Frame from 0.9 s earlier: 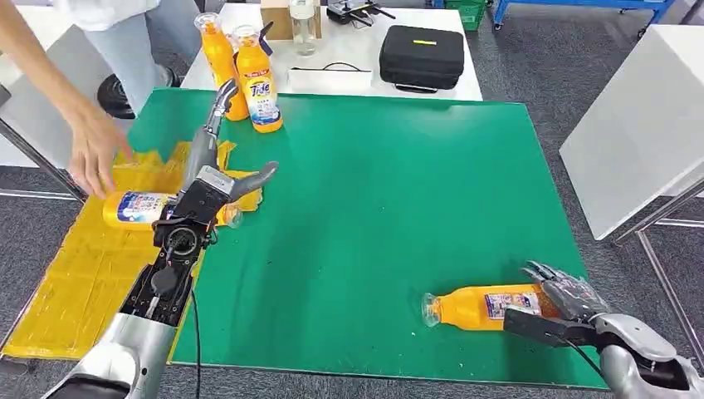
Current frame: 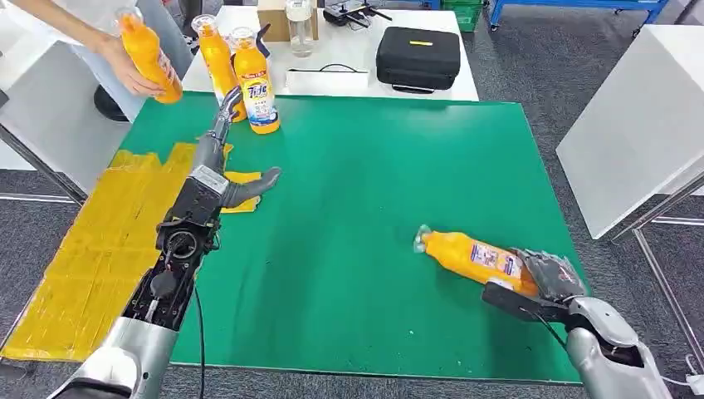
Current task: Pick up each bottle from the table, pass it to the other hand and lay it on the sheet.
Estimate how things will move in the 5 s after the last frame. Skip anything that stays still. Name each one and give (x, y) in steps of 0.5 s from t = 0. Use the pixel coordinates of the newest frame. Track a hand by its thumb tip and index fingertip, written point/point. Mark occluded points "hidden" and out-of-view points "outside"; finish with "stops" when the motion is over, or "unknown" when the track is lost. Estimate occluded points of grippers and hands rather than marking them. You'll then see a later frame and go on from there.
orange detergent bottle: (480, 261) (482, 161) (471, 143) (375, 163) (348, 169) (336, 173) (338, 179) (334, 181) (329, 182) (322, 180) (286, 168)
orange detergent bottle: (150, 58) (188, 71) stops
left robot hand: (278, 171)/(239, 88) (296, 186)/(268, 106) (318, 192)/(296, 110) (327, 190)/(309, 115) (329, 186)/(313, 119) (353, 199)/(347, 125) (356, 204)/(348, 132) (353, 204)/(351, 143) (349, 203)/(349, 151) (343, 195)/(332, 146) (310, 172)/(285, 132)
right robot hand: (492, 293)/(510, 251) (477, 216)/(515, 172) (450, 197)/(498, 164) (366, 218)/(399, 171) (342, 226)/(375, 179) (332, 230)/(364, 182) (329, 234)/(365, 189) (326, 239)/(361, 194) (323, 243)/(356, 197) (319, 246)/(348, 186) (325, 241)/(355, 162)
human hand on the left: (152, 75)/(164, 90) (187, 96)/(195, 110) (162, 51)/(160, 63) (131, 46)/(142, 57) (128, 104)/(121, 127) (113, 161)/(100, 176) (89, 154)/(95, 165) (114, 133)/(115, 144) (139, 118)/(133, 129) (143, 112)/(138, 122) (150, 101)/(146, 112)

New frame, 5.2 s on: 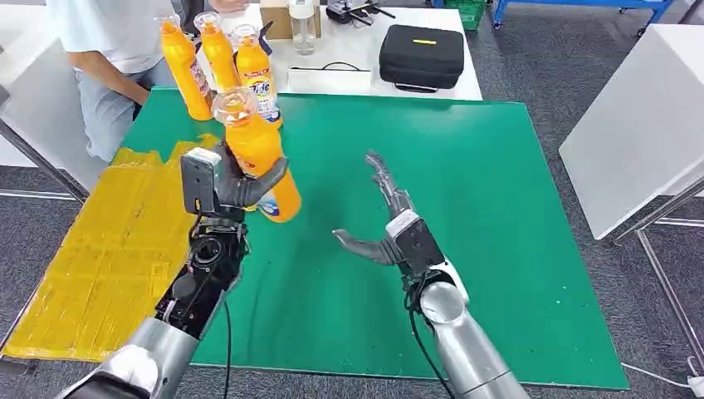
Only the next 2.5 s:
orange detergent bottle: (260, 159) (238, 142) (207, 182) (184, 206) (185, 198) (196, 187)
left robot hand: (285, 161)/(260, 127) (269, 162)/(223, 123) (242, 194)/(225, 163) (220, 214)/(222, 185) (216, 206)/(221, 170) (223, 192)/(230, 154)
right robot hand: (334, 233)/(370, 154) (352, 230)/(393, 150) (388, 234)/(436, 160) (407, 239)/(458, 170) (403, 240)/(451, 176) (404, 237)/(451, 176)
human hand on the left: (153, 97)/(148, 108) (153, 97)/(148, 109) (150, 99)/(146, 111) (148, 101)/(144, 114) (147, 103)/(141, 117) (145, 105)/(139, 119)

